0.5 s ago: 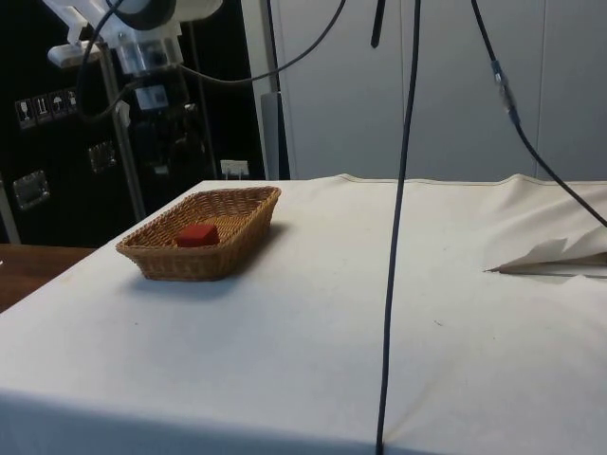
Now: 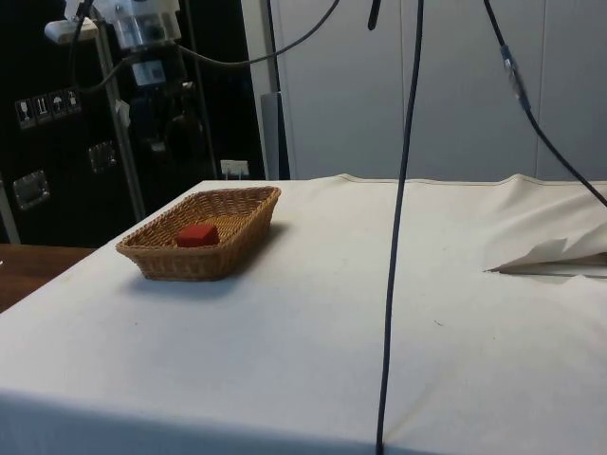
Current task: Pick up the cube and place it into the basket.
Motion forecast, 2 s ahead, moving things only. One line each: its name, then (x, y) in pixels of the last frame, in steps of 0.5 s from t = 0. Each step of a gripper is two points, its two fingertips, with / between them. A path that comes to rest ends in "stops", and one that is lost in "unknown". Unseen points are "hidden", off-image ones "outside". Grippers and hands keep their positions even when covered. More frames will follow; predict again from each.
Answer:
black robot gripper: (164, 168)/(199, 157) (163, 154)/(198, 142) (170, 142)/(205, 131) (177, 131)/(212, 120) (183, 126)/(218, 115)

